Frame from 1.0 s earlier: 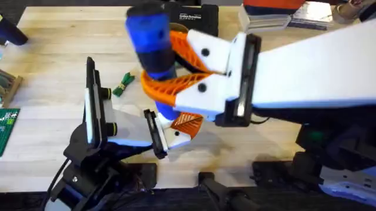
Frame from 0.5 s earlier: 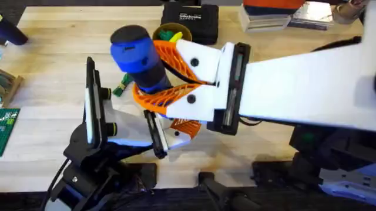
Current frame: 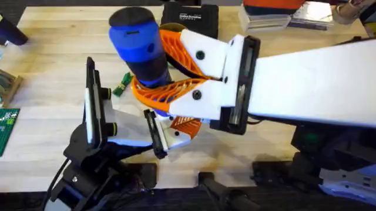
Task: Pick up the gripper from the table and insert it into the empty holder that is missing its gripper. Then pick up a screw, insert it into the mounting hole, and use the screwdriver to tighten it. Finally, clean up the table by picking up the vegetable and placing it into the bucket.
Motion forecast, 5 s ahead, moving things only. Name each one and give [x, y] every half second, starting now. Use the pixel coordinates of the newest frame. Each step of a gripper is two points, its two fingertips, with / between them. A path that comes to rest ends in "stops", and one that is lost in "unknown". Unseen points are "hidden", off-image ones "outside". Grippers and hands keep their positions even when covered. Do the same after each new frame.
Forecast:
blue and black electric screwdriver: [145, 61] [159, 59] [161, 62] [158, 65] [157, 65] [157, 68] [157, 70] [157, 70] [174, 45] [220, 27] hidden
robot's right gripper: [135, 63]/[135, 63] [160, 53]/[160, 53] [148, 62]/[148, 62] [146, 64]/[146, 64] [147, 64]/[147, 64] [147, 68]/[147, 68] [147, 69]/[147, 69] [148, 70]/[148, 69] [166, 31]/[166, 31] [200, 34]/[200, 34] [259, 44]/[259, 44]

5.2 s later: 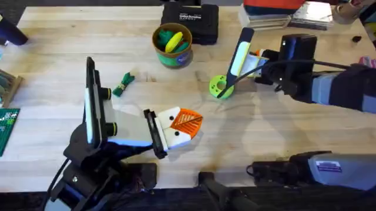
green toy asparagus bundle: [123, 84] [123, 84] [123, 84] hidden hidden [123, 84] [123, 84] [123, 86] [153, 38] [169, 37] [166, 41]
robot's left gripper: [204, 119]/[204, 119] [204, 119]/[204, 119] [198, 105]/[211, 134] [181, 84]/[204, 109] [125, 82]/[160, 89] [100, 86]/[133, 85] [110, 84]/[135, 87] [125, 89]/[125, 89] [163, 18]/[163, 18] [172, 35]/[177, 34] [153, 25]/[183, 25]
robot's right gripper: [254, 60]/[254, 60] [247, 70]/[259, 46] [240, 69]/[262, 49] [242, 68]/[268, 50] [240, 70]/[266, 53] [240, 70]/[266, 53] [240, 70]/[266, 53] [240, 70]/[266, 53] [239, 73]/[264, 56] [239, 71]/[264, 55] [244, 75]/[270, 60]

